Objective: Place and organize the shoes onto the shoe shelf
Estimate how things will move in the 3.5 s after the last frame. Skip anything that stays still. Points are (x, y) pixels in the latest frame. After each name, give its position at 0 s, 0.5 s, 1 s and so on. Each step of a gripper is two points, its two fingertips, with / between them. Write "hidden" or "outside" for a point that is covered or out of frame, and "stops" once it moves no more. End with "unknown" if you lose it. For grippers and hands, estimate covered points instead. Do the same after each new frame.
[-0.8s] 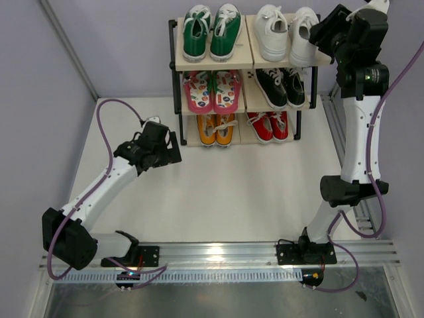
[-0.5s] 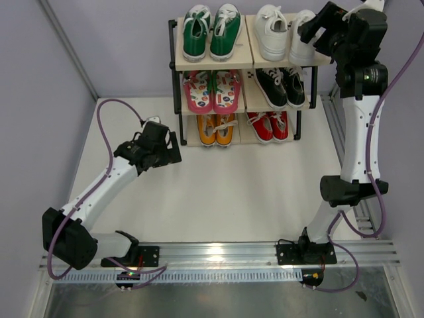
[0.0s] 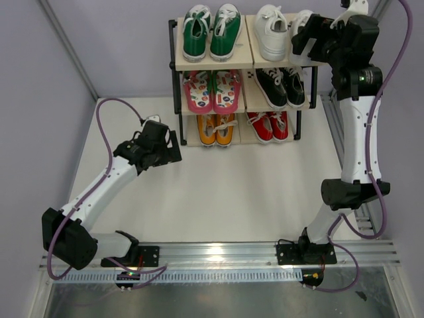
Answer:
robot's left gripper: (154, 161)/(177, 156) (154, 161)/(177, 156) (154, 159)/(177, 154) (154, 158)/(177, 153) (154, 158)/(177, 153) (153, 149)/(177, 143) (137, 133)/(164, 128) (132, 163)/(158, 159)
robot's right gripper: (293, 39)/(320, 43) (296, 41)/(316, 42) (294, 39)/(312, 39) (290, 38)/(308, 37) (288, 39)/(310, 36) (297, 48)/(326, 48) (302, 116)/(330, 115) (277, 167)/(297, 167)

